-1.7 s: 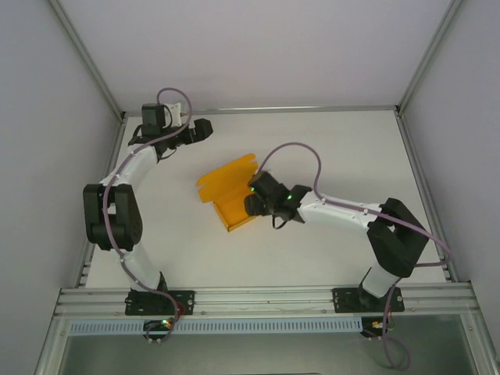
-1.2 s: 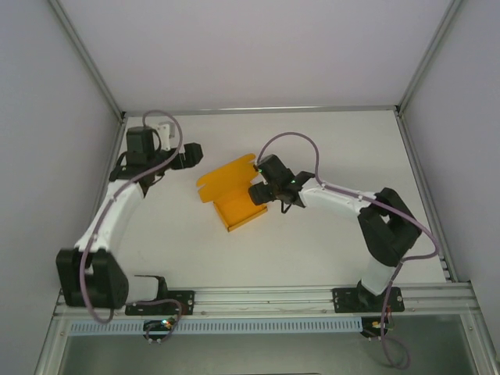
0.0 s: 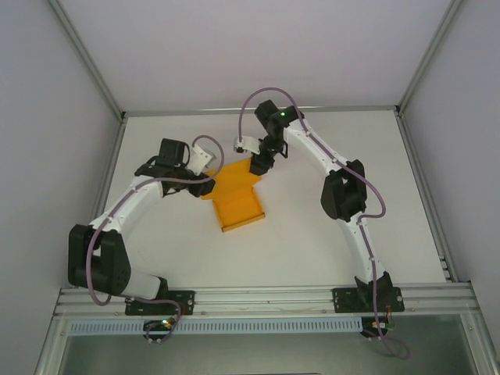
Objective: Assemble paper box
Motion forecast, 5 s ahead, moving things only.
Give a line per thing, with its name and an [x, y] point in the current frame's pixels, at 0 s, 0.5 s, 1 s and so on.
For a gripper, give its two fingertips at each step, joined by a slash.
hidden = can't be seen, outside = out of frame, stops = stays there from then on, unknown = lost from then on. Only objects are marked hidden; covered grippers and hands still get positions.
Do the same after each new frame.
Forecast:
orange paper box: [235, 194] [239, 194] [248, 178] [254, 173] [252, 175] [250, 190] [246, 200] [244, 206] [247, 208] stops
robot's left gripper: [205, 177]/[213, 182] [211, 176]/[213, 178] [221, 163]/[222, 163] [233, 154]/[234, 154] [235, 165]/[236, 165] [218, 183]/[244, 185] [197, 173]/[223, 169] [220, 201]/[240, 195] [226, 204]/[236, 201] [230, 201]/[233, 199] [230, 200]/[232, 199]
robot's right gripper: [250, 171]/[250, 164] [259, 175]/[259, 175] [267, 156]/[267, 156] [275, 156]/[275, 156] [275, 167]/[275, 167] [274, 179]/[274, 179] [270, 188]/[271, 188] [264, 202]/[268, 200] [271, 222]/[296, 211] [282, 205]/[306, 205] [256, 198]/[272, 203]

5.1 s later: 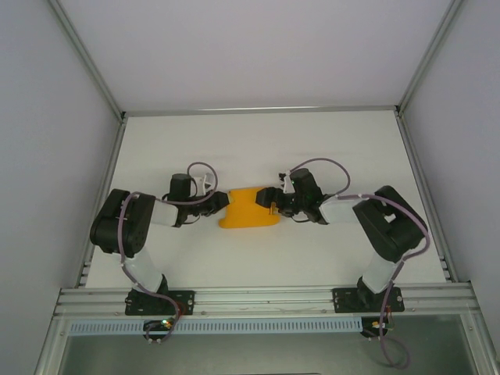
orange paper box: [251, 207] [264, 203] [275, 201] [279, 203] [272, 206] [263, 217] [264, 215] [265, 213] [269, 211] stops
robot's left gripper: [230, 200]/[232, 199] [224, 185]/[240, 182] [254, 186]/[267, 213] [263, 195]/[267, 212] [254, 198]/[257, 211] [249, 215]/[250, 228] [252, 211]/[253, 225] [252, 211]/[253, 225] [259, 207]/[261, 219] stops
robot's right gripper: [254, 198]/[268, 203] [258, 192]/[265, 196] [282, 191]/[286, 201] [284, 192]/[288, 203] [299, 178]/[312, 201] [301, 181]/[320, 180] [283, 197]/[295, 192] [284, 197]/[285, 197] [291, 194]/[291, 194] stops

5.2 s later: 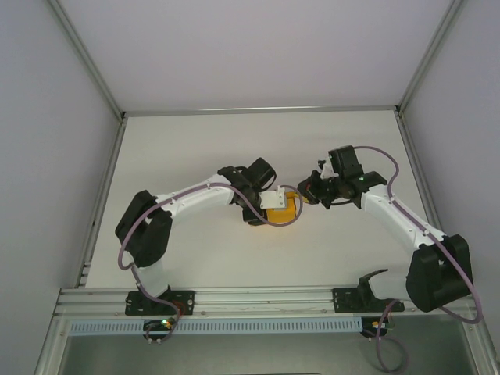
robot's left gripper: [262, 204]/[263, 217] [261, 204]/[263, 217] [261, 204]/[263, 217] [261, 204]/[262, 217] [259, 203]/[261, 216] [259, 203]/[261, 216] [259, 203]/[261, 216] [259, 203]/[261, 216] [256, 202]/[258, 216] [258, 201]/[260, 215] [257, 192]/[263, 216]
robot's right gripper: [295, 191]/[295, 191] [295, 194]/[301, 199] [295, 192]/[302, 194] [294, 195]/[301, 195] [290, 193]/[297, 193] [289, 198]/[296, 198] [290, 197]/[290, 197] [290, 198]/[290, 198] stops

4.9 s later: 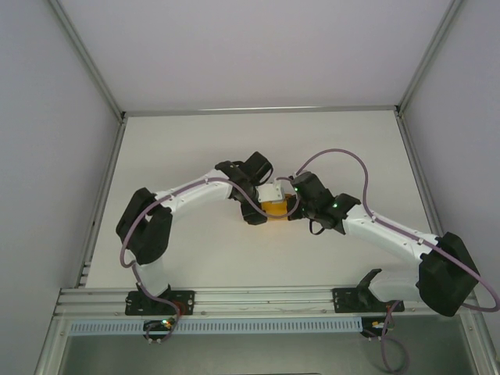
robot's left gripper: [258, 194]/[263, 216] [246, 177]/[258, 202] [233, 185]/[242, 195] [238, 190]/[242, 195] [235, 196]/[242, 202] [230, 195]/[239, 202] [233, 196]/[236, 198] [239, 198]/[239, 198] stops

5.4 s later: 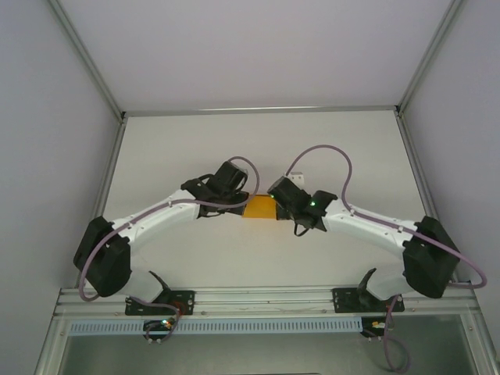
robot's left gripper: [241, 202]/[241, 202] [243, 197]/[244, 197] [243, 197]/[244, 197] [244, 197]/[244, 197] [236, 200]/[243, 202] [222, 195]/[248, 198] [222, 202]/[237, 196] [235, 195]/[238, 194] [236, 197]/[237, 196] [233, 192]/[238, 191] [208, 171]/[232, 168]
robot's right gripper: [286, 203]/[286, 203] [276, 204]/[293, 202] [290, 180]/[308, 183] [292, 190]/[305, 193] [288, 193]/[301, 193] [283, 192]/[296, 193] [283, 192]/[293, 193] [282, 190]/[289, 190] [282, 192]/[285, 192] [279, 190]/[289, 189] [265, 186]/[292, 173]

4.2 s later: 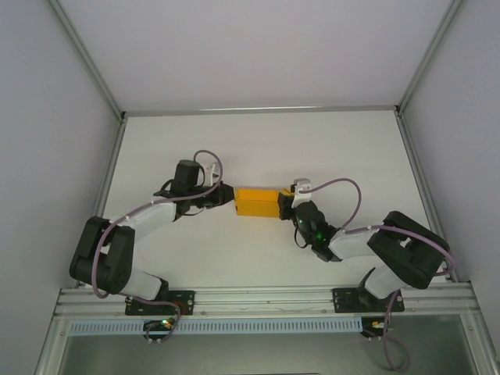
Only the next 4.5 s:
orange paper box: [259, 202] [259, 203] [259, 203] [259, 203] [262, 192] [266, 194] [267, 201] stops
robot's left gripper: [236, 195]/[237, 195] [228, 190]/[238, 189] [183, 171]/[209, 165] [171, 182]/[196, 174] [169, 183]/[194, 175] [157, 179]/[184, 169] [154, 176]/[182, 168] [142, 187]/[170, 182] [140, 184]/[166, 179] unknown
robot's right gripper: [281, 192]/[284, 191] [277, 192]/[294, 189] [254, 197]/[272, 175] [251, 207]/[258, 183] [256, 198]/[259, 187] [262, 192]/[261, 180] [263, 216]/[267, 185] [331, 186]/[359, 181] [333, 168]/[360, 167] unknown

